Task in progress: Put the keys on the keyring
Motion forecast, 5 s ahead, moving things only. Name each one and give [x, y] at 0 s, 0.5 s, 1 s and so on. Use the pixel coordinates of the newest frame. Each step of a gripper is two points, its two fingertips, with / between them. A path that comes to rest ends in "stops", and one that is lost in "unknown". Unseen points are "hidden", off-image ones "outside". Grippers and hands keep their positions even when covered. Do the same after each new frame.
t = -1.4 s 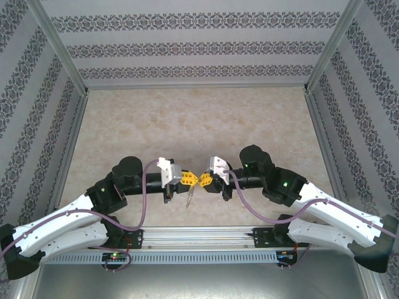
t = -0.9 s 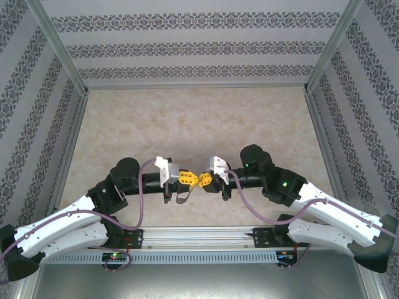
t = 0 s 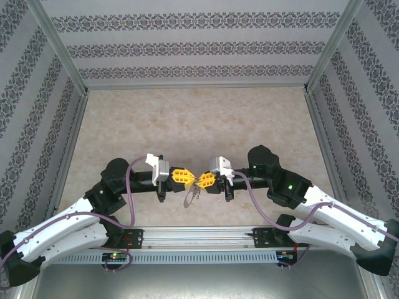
metal key holder plate with rings: [191, 195] [187, 193] [186, 192] [189, 191] [194, 188] [197, 181] [186, 175] [176, 170] [178, 180] stops
robot's left gripper: [195, 178]/[195, 178] [197, 179]/[197, 179] [192, 178]/[192, 178] [193, 178]/[193, 178] [189, 164]/[193, 176] [175, 154]/[184, 167] [155, 149]/[168, 156] [149, 152]/[163, 158] [151, 154]/[165, 159] [153, 152]/[167, 157] [145, 149]/[167, 155]
robot's right gripper: [198, 184]/[198, 184] [195, 185]/[195, 184] [199, 184]/[199, 184] [201, 181]/[201, 181] [199, 179]/[199, 178] [197, 171]/[197, 171] [188, 166]/[188, 166] [174, 161]/[174, 161] [192, 188]/[192, 188] [197, 183]/[201, 181] [210, 157]/[230, 146]

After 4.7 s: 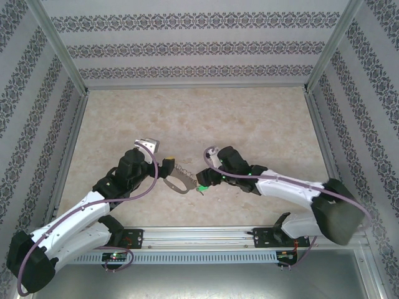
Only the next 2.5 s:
robot's left gripper: [150, 150]/[171, 158] [135, 147]/[159, 151] [108, 147]/[132, 142] [106, 148]/[129, 145] [115, 147]/[137, 146] [116, 141]/[137, 140]
robot's right gripper: [198, 176]/[209, 169] [248, 138]/[273, 135] [259, 141]/[281, 141] [259, 135]/[281, 135] stops

